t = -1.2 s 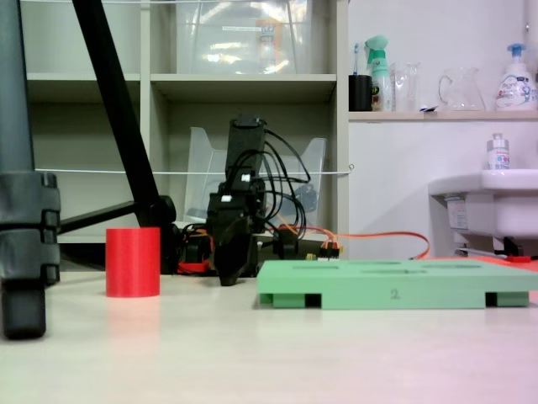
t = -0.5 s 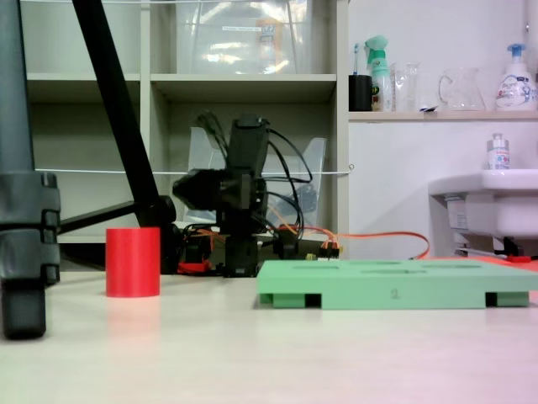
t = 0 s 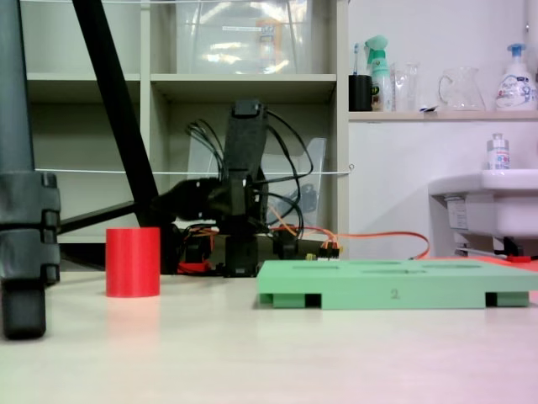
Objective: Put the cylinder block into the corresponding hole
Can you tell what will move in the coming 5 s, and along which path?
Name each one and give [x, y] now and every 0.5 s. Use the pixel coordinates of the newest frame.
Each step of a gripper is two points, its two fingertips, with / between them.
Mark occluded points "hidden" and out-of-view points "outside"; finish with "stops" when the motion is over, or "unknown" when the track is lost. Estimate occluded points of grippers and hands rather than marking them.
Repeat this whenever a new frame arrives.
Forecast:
red cylinder block: [133, 262] [133, 262] [127, 261] [136, 248] [214, 185] [315, 195] [350, 211] [369, 229] [376, 245] [375, 256] [374, 258]
gripper: [157, 215]/[208, 212] [116, 244]/[166, 241] [88, 266]/[138, 262] [86, 262]/[126, 259] [202, 177]/[250, 172] [333, 191]/[360, 188] [344, 225]/[370, 228] [370, 227]/[395, 229] [381, 243]/[404, 245] [371, 244]/[398, 246] [267, 136]/[307, 139]

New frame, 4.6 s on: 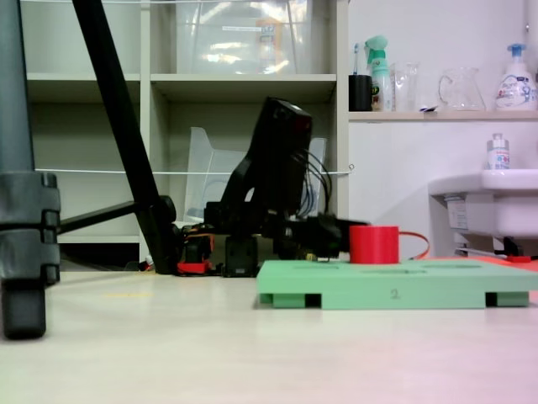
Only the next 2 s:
gripper: [354, 237]/[383, 239] [251, 151]/[293, 153] [243, 200]/[251, 238] [236, 262]/[237, 289] [236, 267]/[237, 290]

